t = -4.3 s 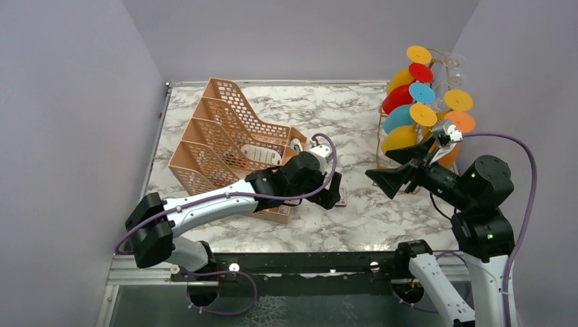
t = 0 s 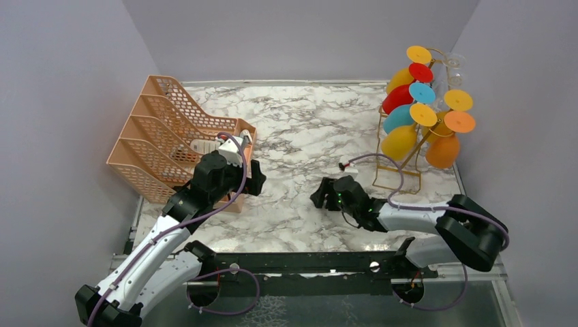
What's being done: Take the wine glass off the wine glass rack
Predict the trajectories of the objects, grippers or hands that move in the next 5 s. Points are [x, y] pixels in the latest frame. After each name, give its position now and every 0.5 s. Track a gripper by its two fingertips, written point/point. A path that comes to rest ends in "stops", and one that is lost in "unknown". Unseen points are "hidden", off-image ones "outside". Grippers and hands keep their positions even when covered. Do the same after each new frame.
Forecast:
robot's left gripper: [239, 169]/[265, 176] [230, 168]/[257, 174] stops
robot's right gripper: [311, 196]/[326, 197] [281, 199]/[299, 197] [291, 180]/[313, 176] [300, 195]/[318, 190] [299, 223]/[316, 215] [298, 189]/[317, 184] [308, 195]/[324, 192] [322, 221]/[336, 218] [319, 233]/[337, 227] [310, 143]/[344, 134] [351, 81]/[385, 79]

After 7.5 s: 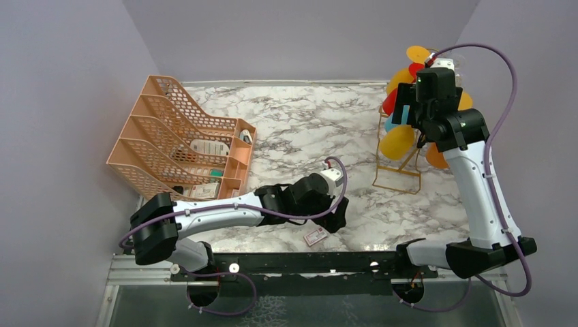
yellow wine glass: [406, 133] [404, 132] [402, 131] [395, 128] [389, 125] [384, 124] [365, 128] [339, 136] [330, 142] [322, 149] [318, 153]
robot's left gripper: [326, 208]/[345, 223] [325, 207]/[344, 221] [324, 206]/[344, 220] [320, 202]/[341, 214] [314, 197]/[335, 207] [314, 198]/[335, 207] [311, 193]/[333, 201] [297, 167]/[312, 166] [304, 161]/[314, 161] [311, 159]/[313, 158] [311, 159]/[311, 159]
robot's right gripper: [403, 113]/[438, 117] [407, 113]/[436, 116] [408, 113]/[435, 115] [404, 111]/[431, 112] [396, 109]/[422, 110] [393, 106]/[418, 106] [379, 103]/[402, 102] [355, 117]/[372, 116] [349, 123]/[365, 123] [344, 127]/[358, 128] [341, 131]/[353, 133]

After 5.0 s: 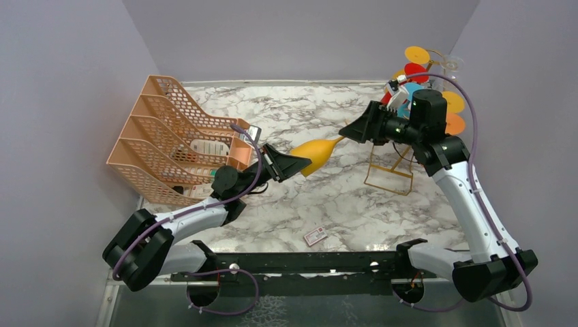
yellow wine glass: [318, 153] [316, 154] [310, 156] [301, 157] [281, 150] [271, 135] [269, 137] stops
robot's left gripper: [312, 159]/[311, 159] [310, 159]/[310, 159] [308, 164]/[308, 164] [300, 160]/[300, 160] [282, 164]/[282, 164] [277, 142]/[277, 142] [278, 142]/[278, 142] [279, 145]/[279, 145] [271, 144]/[278, 147] [271, 133]/[284, 139] [263, 119]/[286, 125]
robot's right gripper: [341, 131]/[353, 133] [340, 134]/[352, 136] [338, 141]/[348, 140] [330, 156]/[345, 151] [318, 186]/[332, 176] [322, 194]/[334, 179] [323, 204]/[333, 184] [322, 210]/[330, 189] [322, 211]/[330, 189] [319, 203]/[334, 181] [325, 190]/[351, 183]

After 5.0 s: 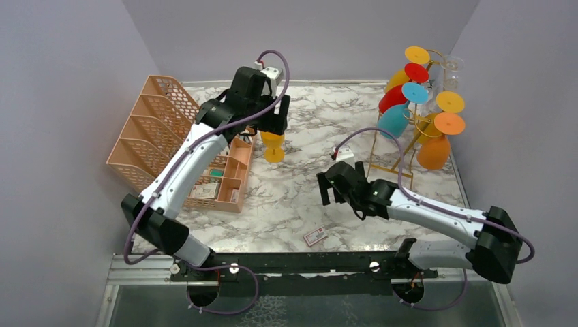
orange wine glass: [440, 142] [439, 142] [438, 142] [416, 135] [392, 124] stops
gold wire glass rack: [411, 131] [410, 131] [410, 130] [398, 122] [386, 112] stops
blue wine glass: [400, 112] [400, 112] [399, 112] [387, 102] [374, 89] stops
red wine glass: [400, 90] [400, 90] [399, 90] [395, 83] [390, 75] stops
yellow wine glass: [436, 121] [436, 121] [435, 121] [421, 115] [407, 109] stops
clear wine glass: [445, 81] [445, 81] [444, 81] [438, 83] [430, 86] stops
robot's left gripper: [263, 119]/[286, 125] [252, 129]/[279, 134] [249, 133]/[276, 137] [245, 135]/[272, 139] [242, 138]/[269, 140] [241, 138]/[268, 140] [240, 138]/[267, 140] [232, 142]/[260, 141] [234, 141]/[261, 141] stops
robot's right gripper: [325, 190]/[351, 183] [345, 173]/[372, 175] [342, 173]/[368, 175] [320, 156]/[344, 156] [309, 148]/[333, 146] [306, 151]/[329, 142] [305, 160]/[325, 144] [322, 183]/[339, 166] [330, 138]/[355, 121] [394, 74]/[426, 79] [402, 103]/[419, 117]

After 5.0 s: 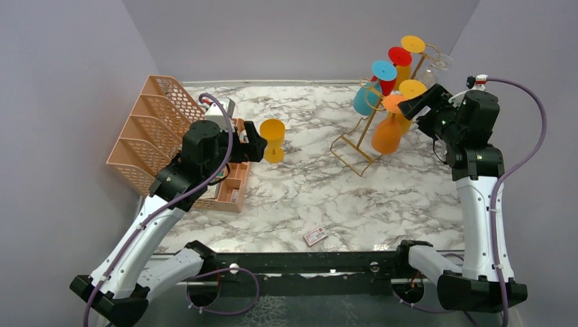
orange wine glass: [390, 126] [389, 126] [390, 126] [397, 126] [403, 126] [408, 126] [412, 126] [417, 132] [385, 160] [364, 181] [320, 194]
robot's left gripper: [237, 139]/[265, 141] [237, 139]/[265, 141] [237, 139]/[265, 141] [237, 139]/[265, 140] [238, 141]/[265, 142] [239, 141]/[266, 142] [239, 142]/[267, 142] [244, 142]/[270, 144] [253, 156]/[276, 160] [273, 178]/[288, 182] [281, 173]/[293, 179]
robot's right gripper: [401, 103]/[419, 117] [402, 102]/[410, 112] [406, 101]/[409, 106] [408, 102]/[410, 104] [410, 102]/[410, 103] [418, 103]/[418, 103] [421, 103]/[421, 104] [423, 109]/[423, 110] [386, 145]/[387, 145] [360, 178]/[360, 177] [305, 204]/[306, 203]

